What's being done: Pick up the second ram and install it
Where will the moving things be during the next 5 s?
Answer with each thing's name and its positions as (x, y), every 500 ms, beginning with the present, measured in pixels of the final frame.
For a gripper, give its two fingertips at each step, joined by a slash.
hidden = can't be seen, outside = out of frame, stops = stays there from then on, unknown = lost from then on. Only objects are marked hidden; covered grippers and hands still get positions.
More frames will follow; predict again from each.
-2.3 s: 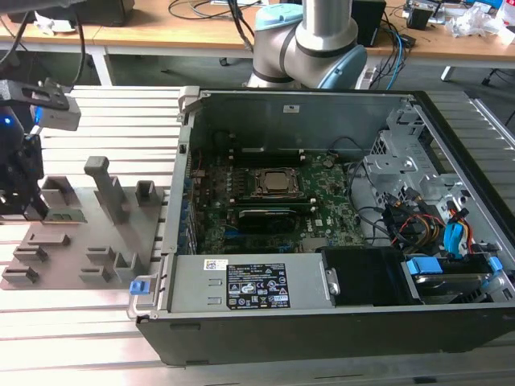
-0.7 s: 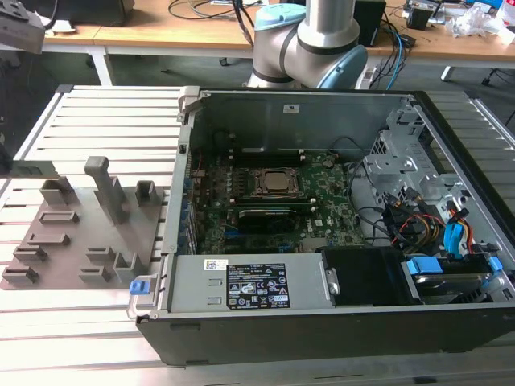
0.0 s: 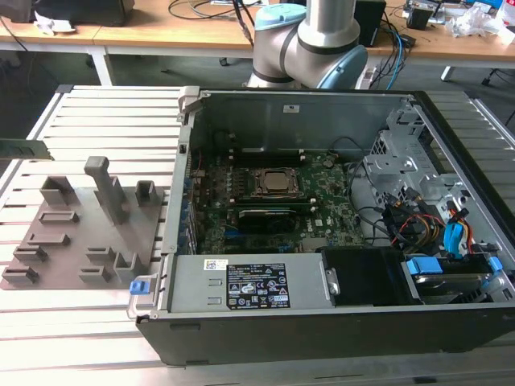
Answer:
green RAM stick: (0, 149) (0, 145) (0, 144) (43, 143) (79, 143) (113, 143) (158, 143) (204, 144) (240, 144) (262, 143) (283, 142)
black robot gripper: (0, 155)/(0, 152) (0, 151)/(0, 148) (0, 150)/(0, 147) (44, 149)/(45, 146) (82, 149)/(84, 146) (117, 149)/(117, 146) (163, 149)/(164, 146) (210, 149)/(210, 146) (247, 148)/(247, 145) (269, 148)/(269, 144) (291, 147)/(290, 144)

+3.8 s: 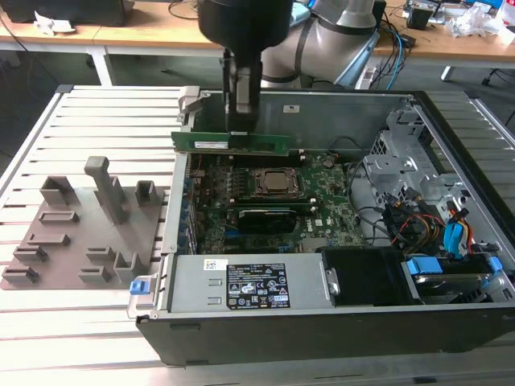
green RAM stick: (231, 144) (253, 143) (275, 142) (296, 141) (318, 140) (321, 140) (319, 139) (315, 136) (313, 145) (311, 151) (311, 151)
black robot gripper: (238, 149)/(238, 146) (260, 148)/(260, 145) (282, 147)/(281, 144) (304, 146)/(303, 143) (326, 146)/(325, 143) (327, 145)/(327, 142) (324, 145)/(323, 142) (322, 142)/(321, 139) (319, 149)/(318, 146) (317, 155)/(316, 152) (317, 155)/(316, 152)

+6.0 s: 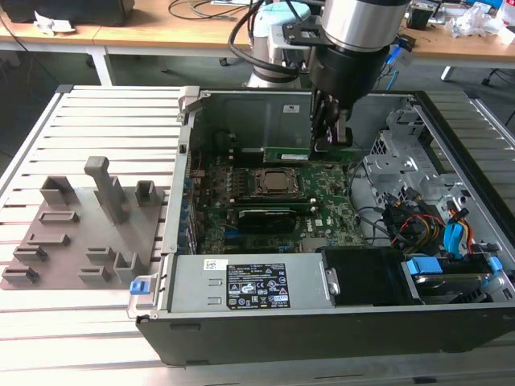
green RAM stick: (309, 156) (307, 164) (305, 172) (303, 179) (299, 184) (290, 185) (283, 186) (281, 188) (279, 191) (276, 193) (276, 195)
black robot gripper: (315, 160)/(315, 157) (313, 168)/(313, 165) (311, 176)/(310, 173) (308, 182)/(308, 179) (305, 187)/(304, 184) (295, 188)/(295, 185) (289, 189)/(289, 186) (286, 192)/(286, 188) (284, 194)/(284, 191) (281, 197)/(281, 193) (281, 198)/(281, 195)

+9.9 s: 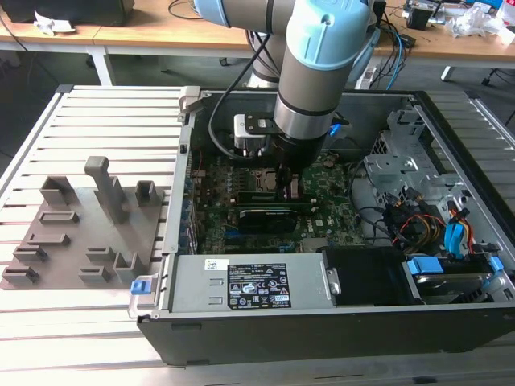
black robot gripper: (282, 202)/(282, 199) (282, 203)/(282, 197) (282, 204)/(282, 196) (282, 202)/(282, 193) (283, 196)/(283, 187) (284, 190)/(283, 181) (285, 184)/(284, 175) (285, 182)/(284, 173) (288, 181)/(287, 176) (296, 185)/(296, 182) (309, 193)/(309, 191)

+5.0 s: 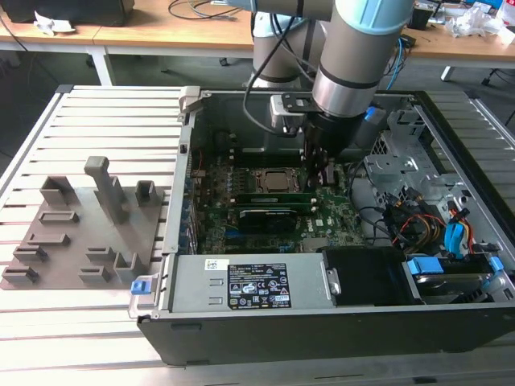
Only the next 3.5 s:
black robot gripper: (309, 193)/(309, 191) (305, 193)/(305, 191) (302, 193)/(302, 191) (298, 193)/(298, 191) (293, 193)/(293, 191) (284, 194)/(284, 191) (274, 194)/(274, 192) (266, 195)/(266, 192)

